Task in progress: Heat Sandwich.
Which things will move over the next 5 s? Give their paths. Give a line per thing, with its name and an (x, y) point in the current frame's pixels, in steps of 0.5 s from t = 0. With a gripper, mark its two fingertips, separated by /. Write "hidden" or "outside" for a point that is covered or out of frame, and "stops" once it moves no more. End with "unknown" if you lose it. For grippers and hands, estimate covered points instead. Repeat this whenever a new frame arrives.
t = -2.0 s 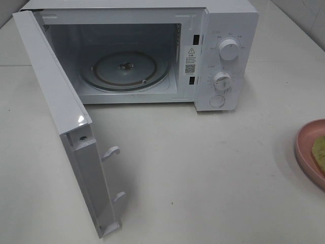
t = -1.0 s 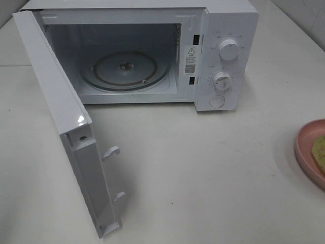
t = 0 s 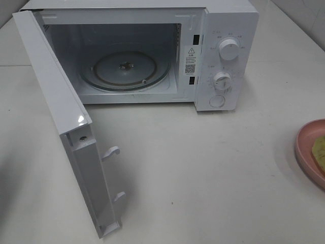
white microwave door: (64, 116) (64, 116) (64, 116) (95, 100) (102, 89) (109, 79) (116, 69) (117, 67) (117, 65) stops
black robot gripper: outside outside (10, 104)/(5, 77) (58, 101)/(57, 72) (97, 94)/(93, 67) (137, 87)/(129, 62) (176, 80)/(165, 57) (194, 73)/(181, 53) (207, 71)/(193, 52) (212, 66)/(196, 49) (211, 66)/(196, 50)

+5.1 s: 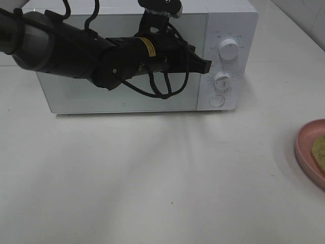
black robot gripper: (211, 66)/(196, 50) (203, 65)/(187, 48) (202, 91)/(186, 73) (182, 124)/(181, 103) (150, 153)/(154, 133) (103, 167)/(108, 152) (37, 129)/(40, 120) outside outside outside outside

